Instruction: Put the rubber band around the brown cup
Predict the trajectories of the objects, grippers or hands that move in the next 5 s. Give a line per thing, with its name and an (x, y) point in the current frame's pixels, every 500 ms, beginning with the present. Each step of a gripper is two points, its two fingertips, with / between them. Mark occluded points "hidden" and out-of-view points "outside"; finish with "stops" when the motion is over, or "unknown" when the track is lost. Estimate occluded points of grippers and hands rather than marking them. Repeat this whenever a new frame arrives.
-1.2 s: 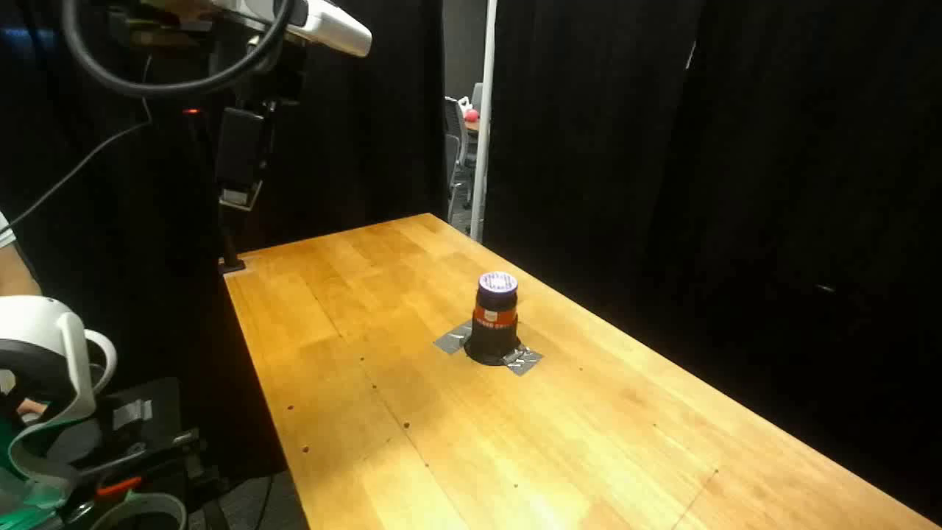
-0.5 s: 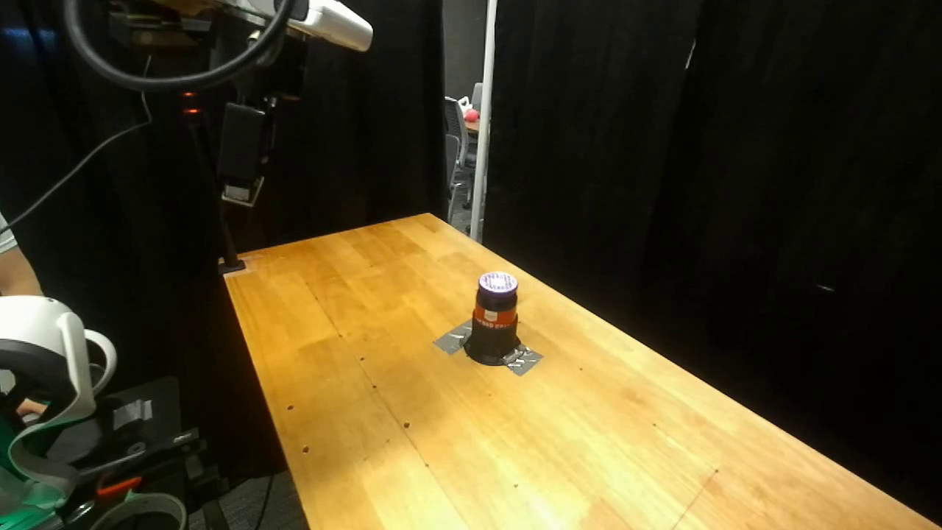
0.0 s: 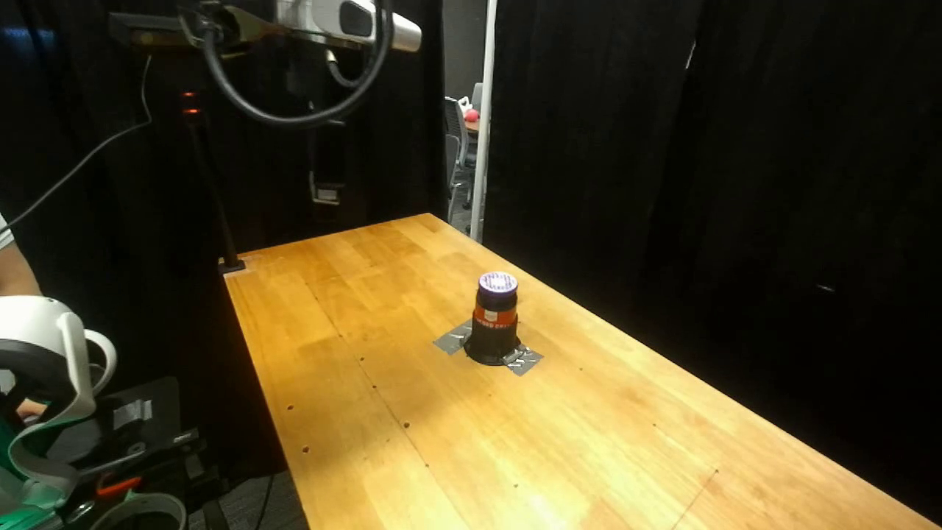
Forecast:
thin rubber band: (325, 197) (409, 223) (493, 249) (513, 270) (520, 286) (517, 297) (506, 297) (495, 297) (485, 298) stops
gripper: (324, 219)/(319, 193) (449, 242)/(429, 217) (503, 261)/(480, 235) (528, 283)/(505, 255) (534, 301)/(513, 273) (530, 314)/(509, 285) (499, 316)/(484, 286) (486, 316)/(473, 287) (471, 318)/(460, 287) (465, 320)/(454, 288) (463, 332)/(453, 299)

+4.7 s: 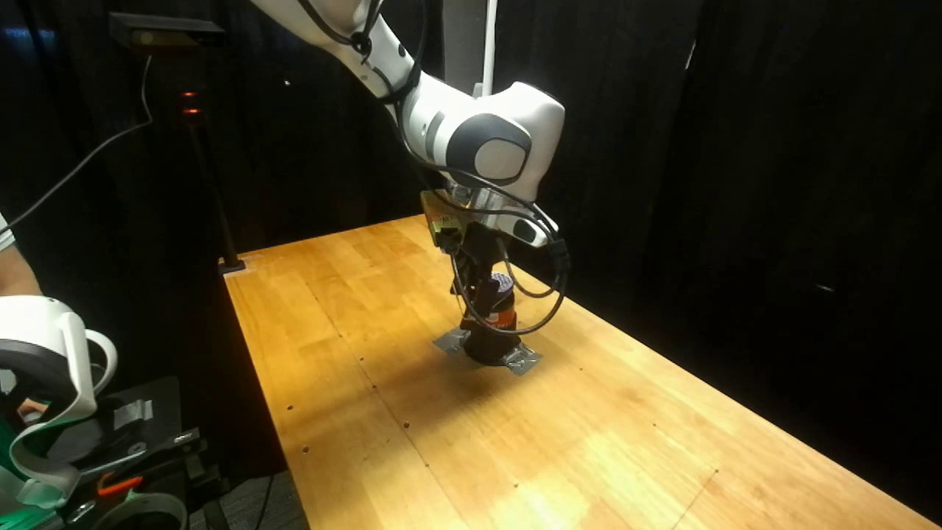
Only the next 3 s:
gripper: (465, 327)/(455, 295) (460, 331)/(451, 306) (449, 320)/(447, 314) (454, 318)/(453, 314) (460, 311)/(458, 306) (453, 295)/(452, 291) (460, 295)/(458, 290)

